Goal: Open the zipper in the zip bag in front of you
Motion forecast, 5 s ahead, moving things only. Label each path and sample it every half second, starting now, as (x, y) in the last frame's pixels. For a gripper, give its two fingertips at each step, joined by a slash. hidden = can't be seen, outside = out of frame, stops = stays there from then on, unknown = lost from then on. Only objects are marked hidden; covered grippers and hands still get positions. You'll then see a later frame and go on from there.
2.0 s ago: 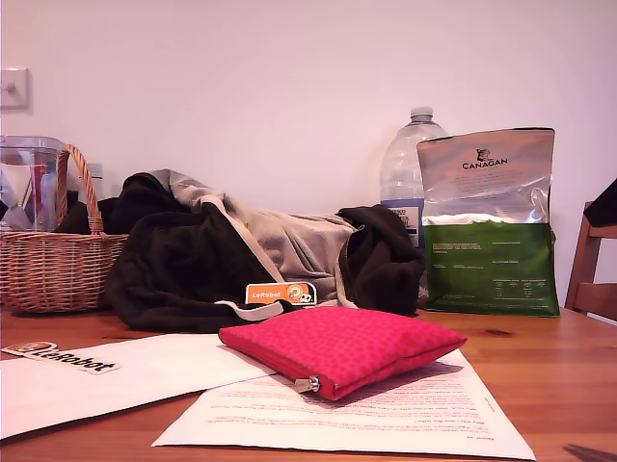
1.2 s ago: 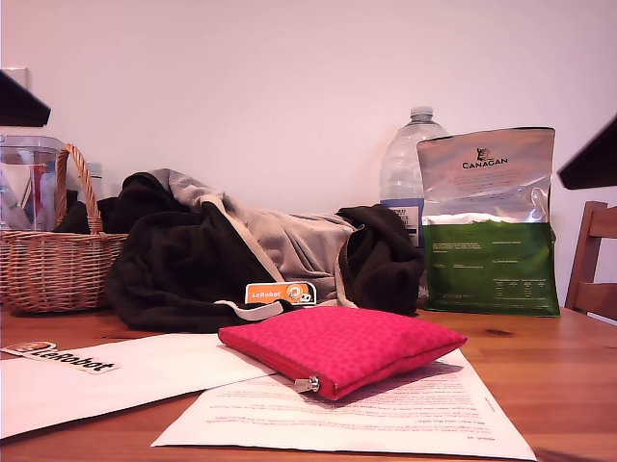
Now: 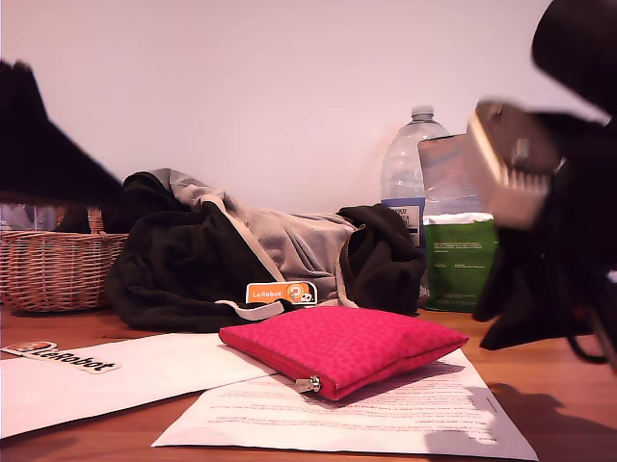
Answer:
pink zipper pouch: (343, 347) (343, 347) (343, 347) (342, 346) (337, 343) (325, 338) (318, 331) (312, 326) stops
printed paper sheet: (345, 400) (345, 400) (346, 400) (351, 400) (347, 397) (336, 395) (325, 394) (317, 394) stops
robot's left gripper: (134, 201)/(134, 201) (137, 233)/(137, 233) (137, 234)/(137, 234) (137, 234)/(137, 234) (137, 234)/(138, 234) (174, 217)/(174, 217) (209, 297)/(215, 296) (272, 334)/(294, 337) (274, 379)/(296, 384) (271, 359)/(293, 364) (272, 381)/(294, 387)
robot's right gripper: (481, 344)/(475, 321) (460, 333)/(450, 301) (464, 361)/(452, 327) (455, 355)/(445, 324) (443, 337)/(439, 322) (420, 330)/(420, 327) (407, 312)/(408, 310) (403, 312)/(403, 310) (402, 310)/(403, 308) (402, 308)/(402, 306) (403, 304)/(403, 303)

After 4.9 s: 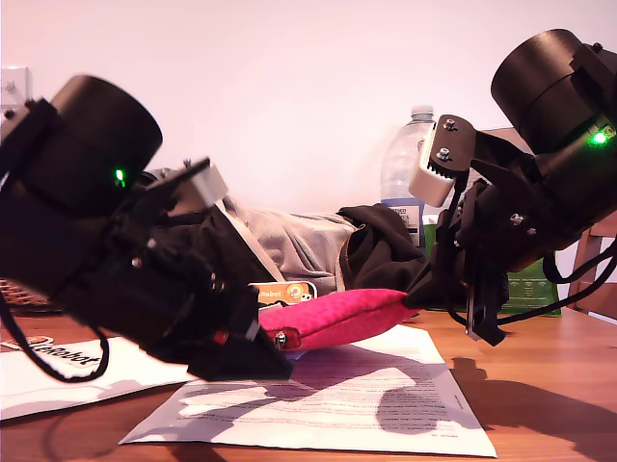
pink zipper pouch: (313, 321) (313, 321) (313, 321) (314, 317) (325, 310) (336, 308) (343, 308) (347, 309) stops
robot's left gripper: (273, 372)/(295, 377) (280, 367)/(300, 371) (289, 371)/(295, 372) (291, 372)/(295, 373) (309, 354)/(313, 355) (313, 351)/(317, 352) (321, 330)/(325, 330) (327, 290)/(330, 290) (326, 295)/(330, 294) (327, 294)/(331, 293) (312, 289)/(315, 288)
robot's right gripper: (403, 305)/(403, 303) (403, 304)/(403, 303) (403, 304)/(403, 303) (403, 304)/(403, 302) (409, 269)/(411, 257) (415, 281)/(415, 261) (371, 297)/(362, 259) (358, 307)/(353, 273) (332, 281)/(332, 263) (333, 275)/(333, 268) (337, 270)/(337, 263)

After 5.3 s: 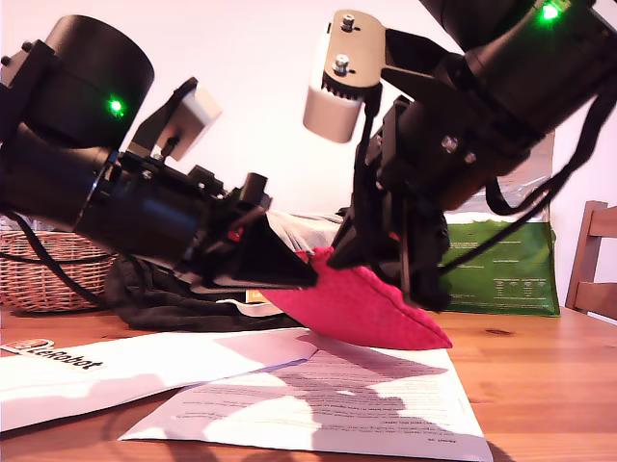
pink zipper pouch: (347, 303) (332, 284) (351, 318) (353, 320) (353, 320) (353, 320) (351, 319) (350, 319) (349, 319) (344, 313) (335, 303)
robot's left gripper: (300, 281)/(302, 280) (255, 251)/(257, 251) (205, 244)/(206, 244) (266, 247)/(277, 238) (307, 203)/(320, 195) (329, 213)/(329, 225) (316, 227)/(322, 232) (324, 259)/(338, 251) (323, 264)/(337, 255) (320, 268)/(335, 259) (314, 246)/(329, 238)
robot's right gripper: (334, 264)/(335, 258) (322, 240)/(323, 235) (360, 299)/(360, 293) (358, 298)/(358, 293) (356, 299)/(356, 294) (355, 299)/(355, 294) (352, 295)/(352, 290) (349, 292)/(349, 287) (346, 292)/(346, 287) (346, 292)/(346, 287) (334, 251)/(335, 247)

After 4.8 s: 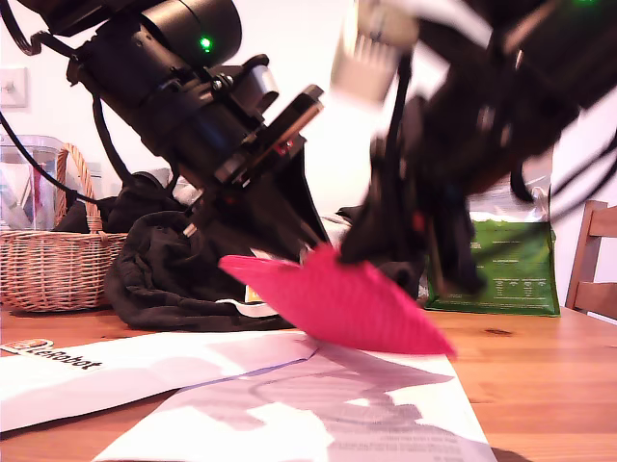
pink zipper pouch: (335, 302) (335, 303) (335, 303) (331, 303) (325, 300) (323, 297) (322, 297) (318, 295) stops
robot's left gripper: (314, 266)/(329, 257) (320, 231)/(335, 224) (299, 254)/(316, 247) (309, 250)/(325, 242) (307, 252)/(323, 244) (312, 233)/(327, 225) (307, 238)/(323, 229) (306, 264)/(322, 256) (310, 251)/(311, 250) (301, 248)/(302, 247) (285, 250)/(286, 250)
robot's right gripper: (335, 261)/(336, 256) (335, 255)/(336, 250) (335, 257)/(335, 252) (329, 255)/(329, 250) (325, 254)/(325, 249) (321, 247)/(321, 242) (323, 250)/(323, 246) (318, 246)/(318, 241) (317, 242)/(317, 238) (322, 245)/(322, 241) (323, 247)/(324, 244)

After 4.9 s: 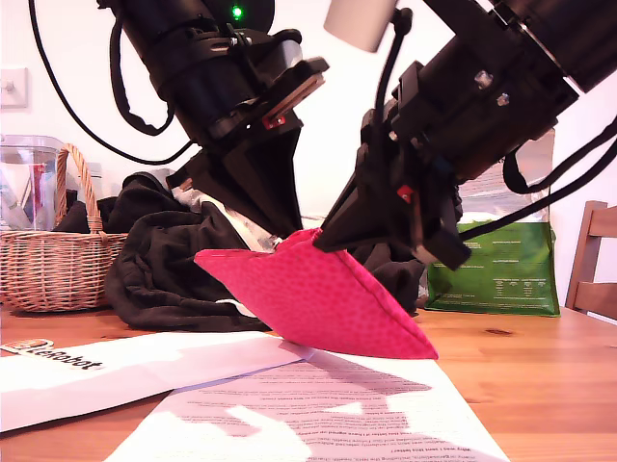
pink zipper pouch: (314, 296) (317, 298) (314, 300) (310, 299) (315, 299) (313, 297) (317, 304) (322, 305) (332, 313) (327, 324) (315, 349)
printed paper sheet: (315, 410) (315, 410) (315, 410) (314, 410) (319, 410) (318, 410) (336, 409) (347, 409) (372, 405) (392, 402) (391, 402)
robot's left gripper: (289, 249)/(289, 249) (278, 246)/(279, 246) (255, 238)/(256, 238) (241, 224)/(242, 224) (236, 219)/(237, 219) (229, 215)/(230, 215) (227, 229)/(241, 226) (254, 212)/(255, 212) (248, 132)/(248, 132) (259, 132)/(259, 132) (257, 125)/(257, 125)
robot's right gripper: (322, 246)/(323, 242) (329, 245)/(330, 242) (332, 246)/(334, 243) (337, 244)/(339, 241) (343, 244)/(345, 242) (343, 243)/(345, 240) (348, 252)/(350, 249) (360, 255)/(362, 252) (387, 285)/(387, 281) (389, 298)/(389, 283) (375, 246)/(376, 244)

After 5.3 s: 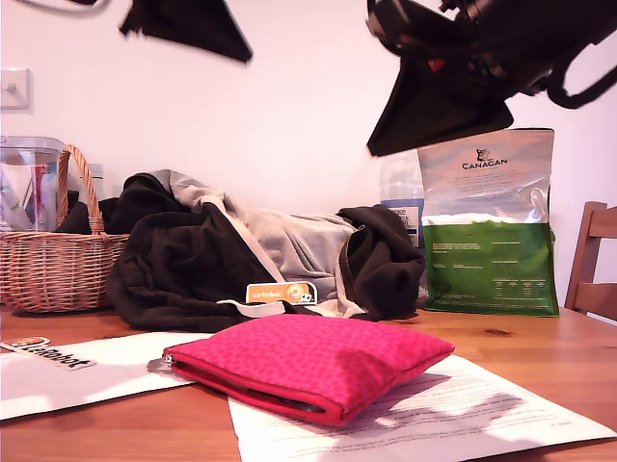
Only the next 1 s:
robot's left gripper: (252, 57)/(252, 57) (204, 109)/(204, 108) (113, 107)/(113, 107)
robot's right gripper: (372, 148)/(373, 148) (467, 124)/(468, 124) (503, 88)/(504, 89)

